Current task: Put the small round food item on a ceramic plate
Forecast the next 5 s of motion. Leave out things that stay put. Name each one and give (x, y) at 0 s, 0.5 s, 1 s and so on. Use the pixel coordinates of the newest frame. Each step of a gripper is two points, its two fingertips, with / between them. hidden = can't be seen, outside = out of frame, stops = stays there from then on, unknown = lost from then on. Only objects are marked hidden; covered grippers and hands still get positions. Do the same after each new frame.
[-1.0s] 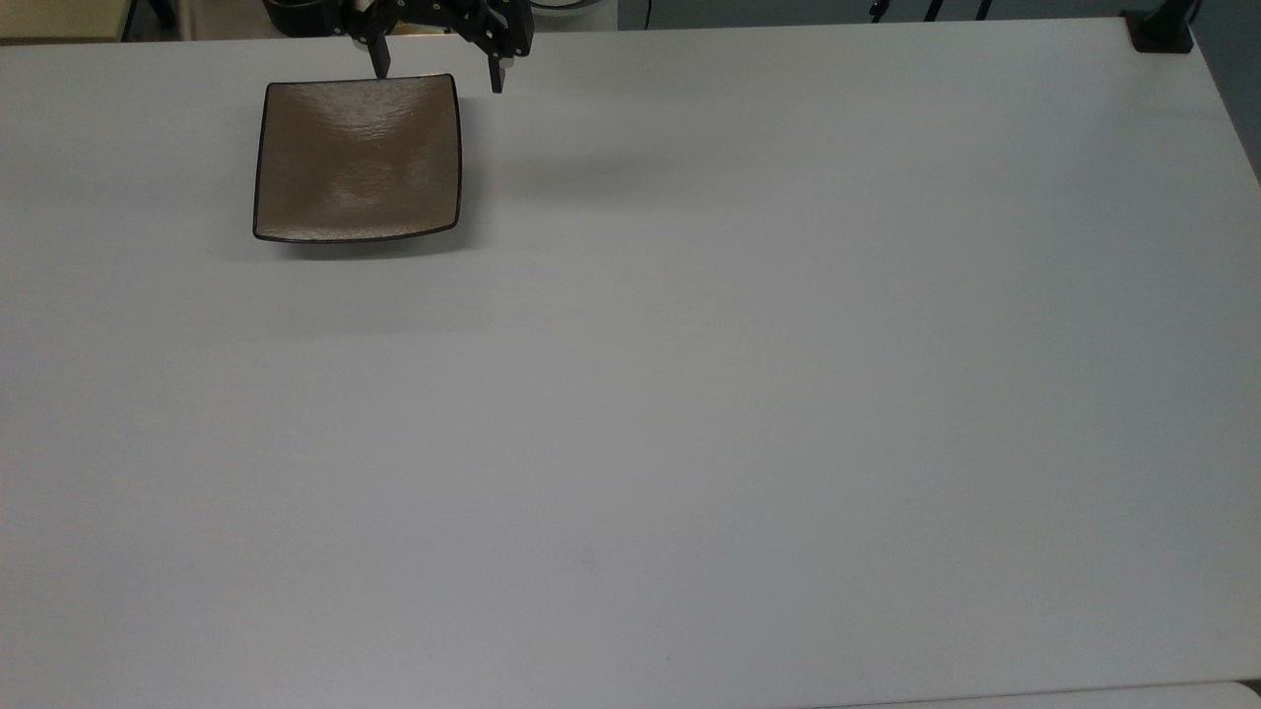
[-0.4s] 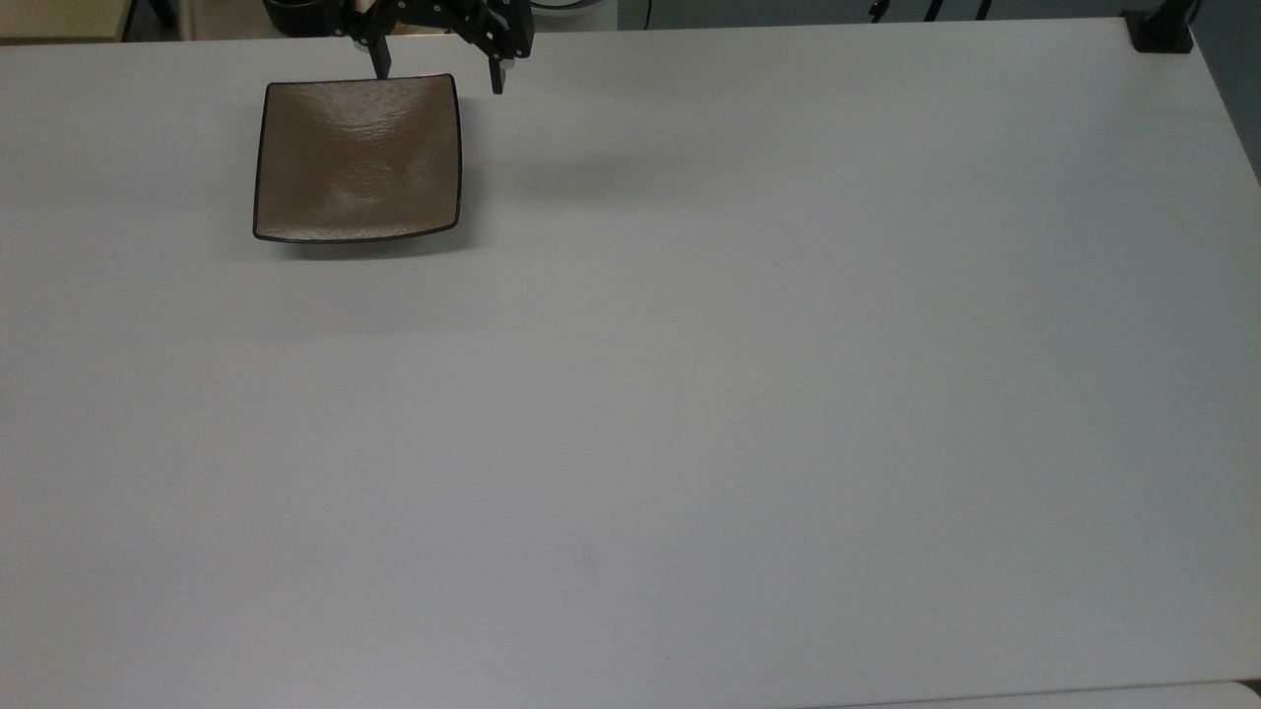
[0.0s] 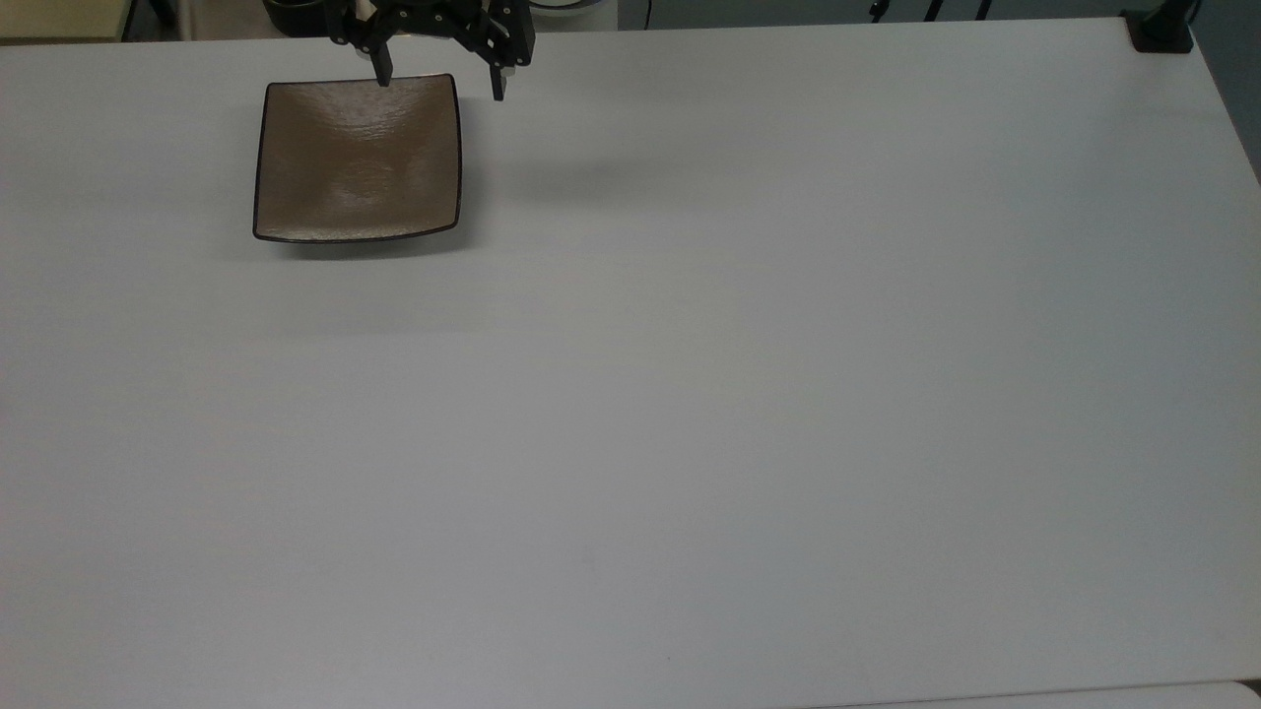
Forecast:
gripper: (391, 83)/(493, 97) (368, 117)/(471, 134) (242, 213)/(334, 246) (146, 274)/(227, 316) (89, 309)/(163, 354) (32, 335)/(100, 383) outside outside outside outside outside

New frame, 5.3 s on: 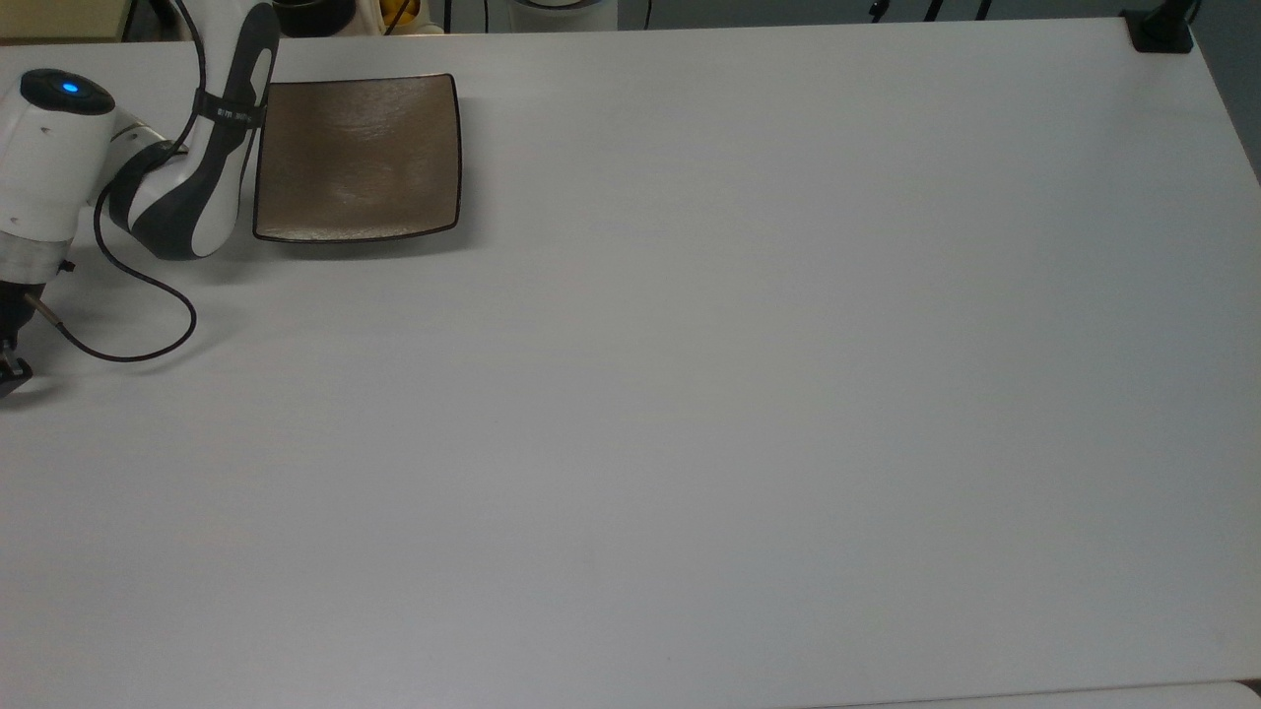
small round reddish-brown food item: hidden hidden hidden (134, 199) (234, 169) (316, 161) (333, 162) stops
gripper: outside outside outside (55, 203)/(68, 212) (245, 152)/(260, 156) (271, 143)/(322, 155) (260, 129)/(347, 147) (313, 55)/(412, 74) (437, 61)/(538, 71) (436, 78)/(537, 91) (426, 81)/(527, 96)

